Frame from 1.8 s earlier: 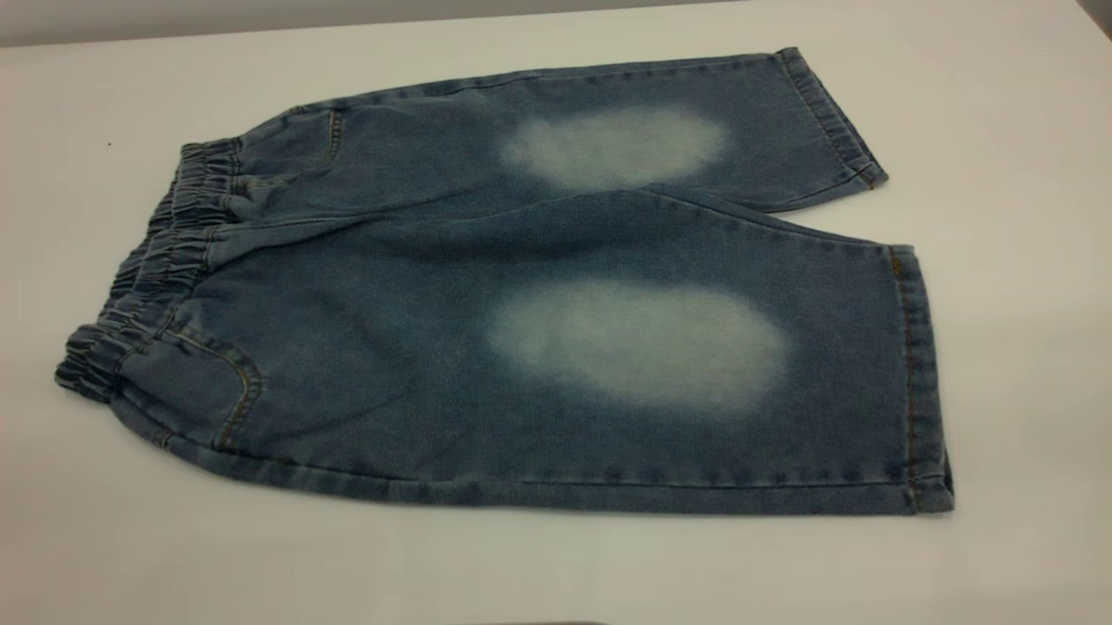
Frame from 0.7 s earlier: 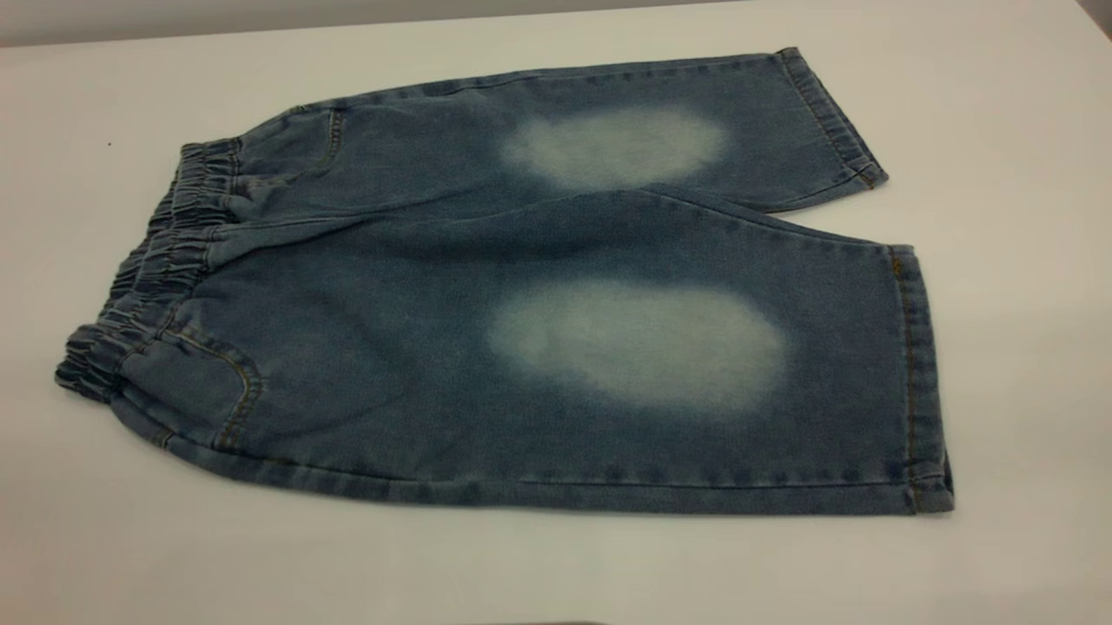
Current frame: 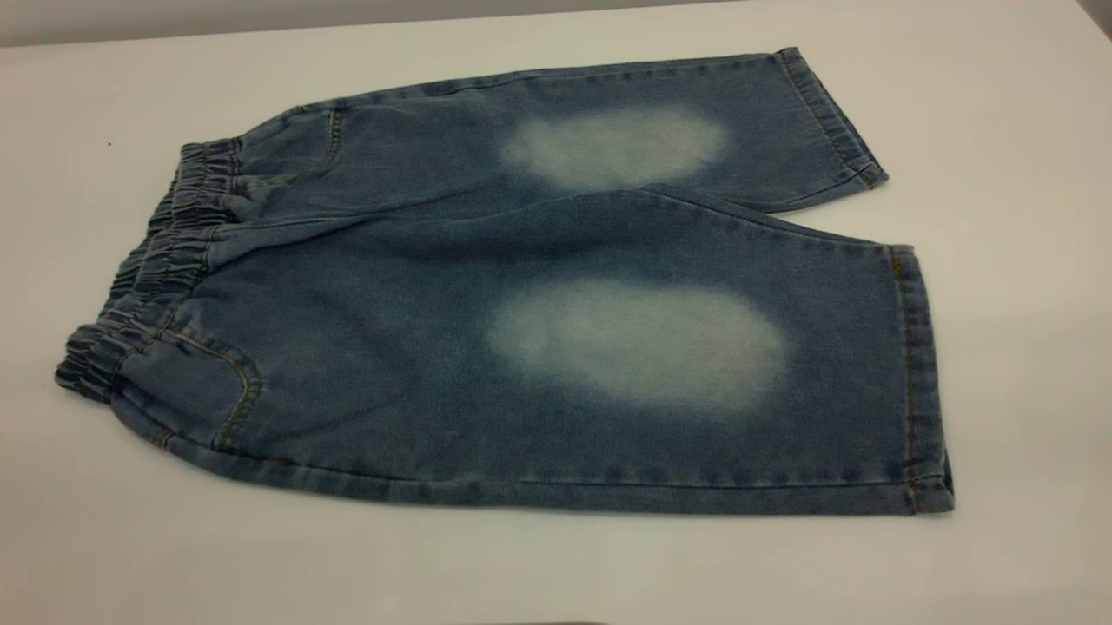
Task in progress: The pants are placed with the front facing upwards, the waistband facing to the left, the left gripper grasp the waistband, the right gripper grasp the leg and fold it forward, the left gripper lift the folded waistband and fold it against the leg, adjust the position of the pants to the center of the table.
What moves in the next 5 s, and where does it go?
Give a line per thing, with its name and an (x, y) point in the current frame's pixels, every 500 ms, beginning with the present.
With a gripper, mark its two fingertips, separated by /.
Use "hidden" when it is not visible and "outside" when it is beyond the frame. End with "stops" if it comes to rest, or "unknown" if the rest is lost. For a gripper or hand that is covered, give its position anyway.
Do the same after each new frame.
robot's left gripper: outside outside outside outside outside/(37, 207) (1, 311)/(85, 296) (15, 383)/(96, 376) (49, 396)/(108, 389) (82, 374)/(88, 373) (101, 246)/(106, 245) (103, 237)/(109, 236)
robot's right gripper: outside outside outside outside outside outside outside outside outside outside (1048, 291)/outside

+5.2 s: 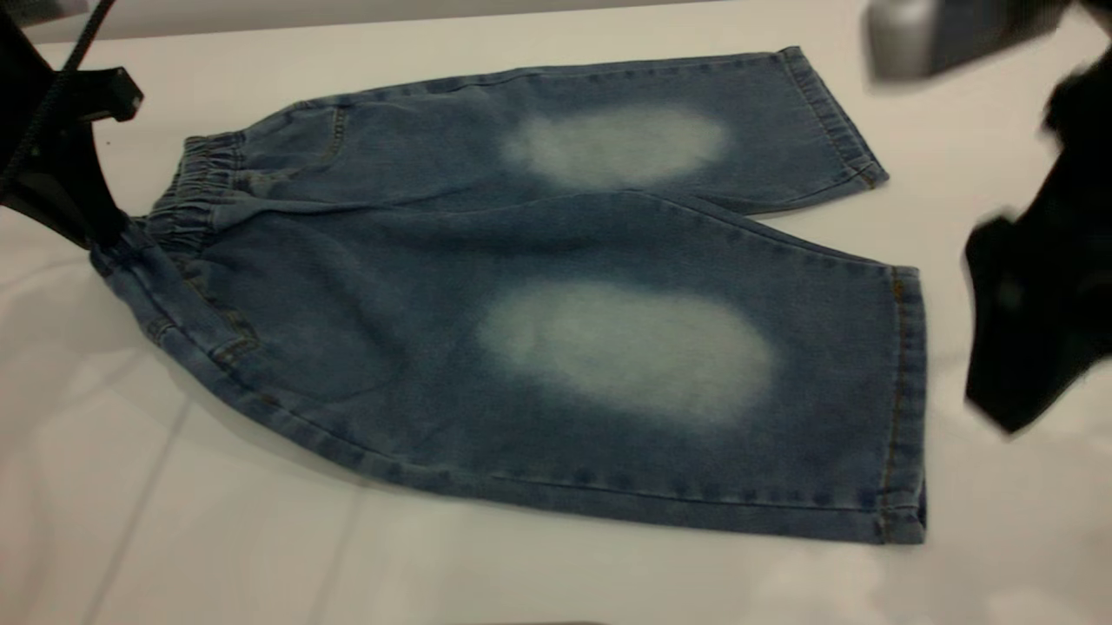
blue denim pants: (537, 290) (537, 290) (537, 290) (537, 288) (534, 265) (530, 192) (524, 133) (515, 120) (507, 108) (504, 103) (509, 112)
robot's left gripper: (104, 236)/(109, 235) (104, 236)/(109, 235) (104, 236)/(109, 236) (104, 236)/(109, 236) (139, 231)/(144, 230) (248, 96)/(251, 93) outside outside (180, 17)/(182, 12) (193, 35)/(195, 31) (191, 41)/(200, 27)
robot's right gripper: (1009, 409)/(1080, 364) (890, 512)/(950, 456) (881, 567)/(938, 512) (896, 550)/(917, 530) (879, 416)/(883, 413) (885, 191)/(890, 190) (854, 63)/(859, 63) (876, 62)/(881, 62) (829, 28)/(833, 28) (815, 3)/(820, 3) outside

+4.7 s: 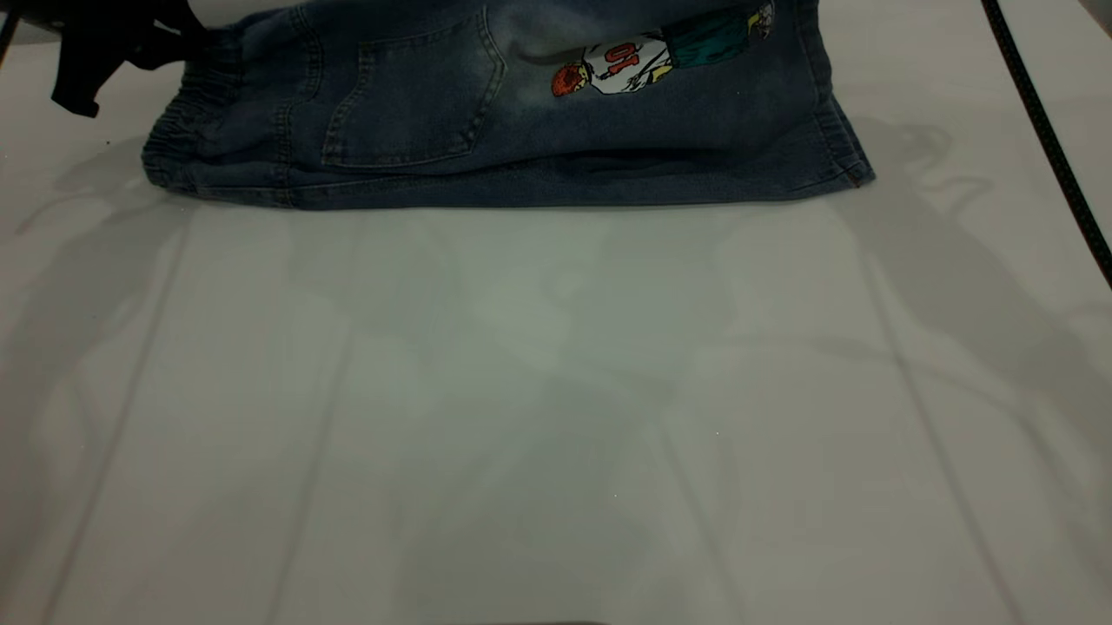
blue denim pants: (506, 104) (510, 117) (513, 123) (513, 123) (513, 123) (513, 123) (513, 123) (513, 123) (533, 121) (551, 118) (544, 128)
robot's left gripper: (194, 55)/(196, 51) (205, 15)/outside (264, 12)/outside (202, 86)/(227, 53) (64, 85)/(103, 71) (85, 89)/(122, 78) (148, 94)/(180, 83) (171, 122)/(201, 111) (217, 119)/(243, 105) (243, 93)/(245, 92) outside
robot's right gripper: outside outside (789, 43)/(849, 43) (790, 64)/(850, 63) (778, 106)/(837, 97) (673, 52)/(732, 40) (591, 69)/(652, 54) (573, 42)/(635, 30) (539, 38)/(599, 30) (472, 96)/(527, 85) (472, 163)/(525, 153)

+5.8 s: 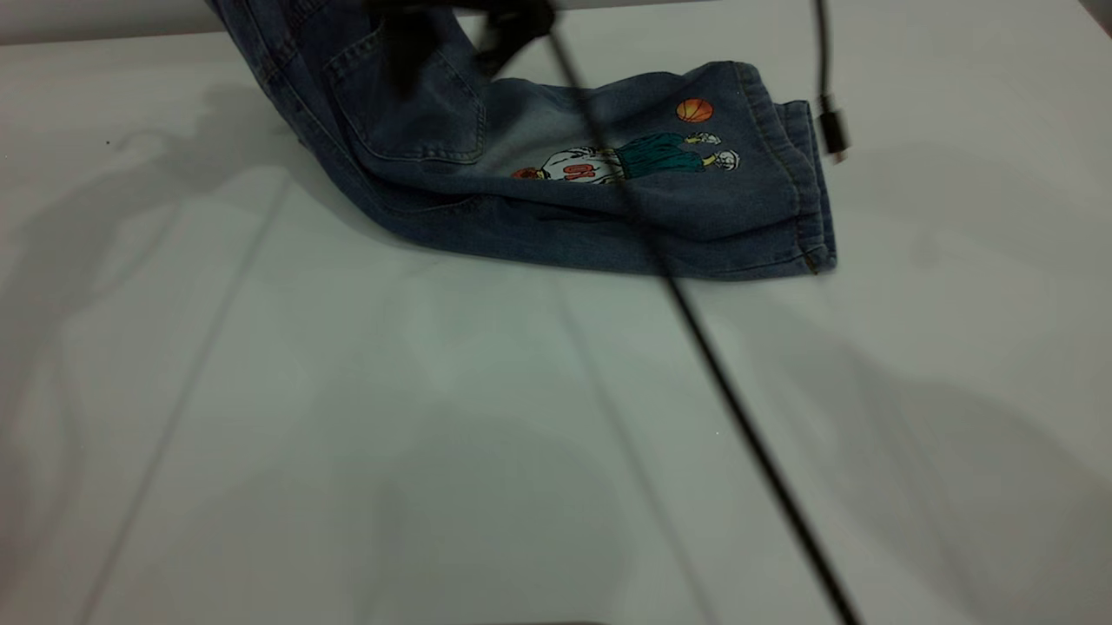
blue denim pants: (526, 146) (538, 146) (557, 148) (574, 151) (597, 155) (615, 162) (634, 168) (647, 172) (644, 176) (615, 189) (586, 203)
robot's left gripper: outside outside outside outside outside outside (648, 22)/(692, 49) (534, 57)/(587, 84) (571, 162)/(620, 186) (503, 187)/(550, 216) (453, 138)/(500, 172)
robot's right gripper: (423, 82)/(479, 74) (649, 159)/(701, 140) (649, 181)/(699, 162) (703, 23)/(756, 10) outside outside outside outside outside outside outside

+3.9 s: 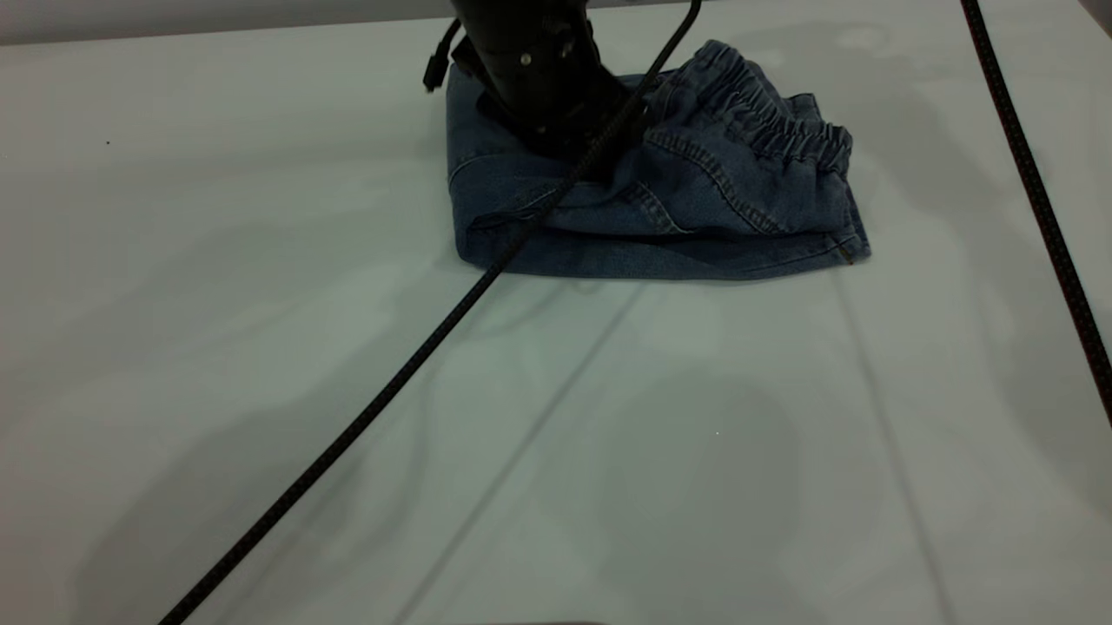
blue denim pants: (648, 174) (620, 187) (591, 201) (568, 212) stops
robot's left gripper: (573, 151)/(622, 176) (522, 185)/(570, 212) (457, 162)/(503, 196) outside outside outside outside outside outside outside outside

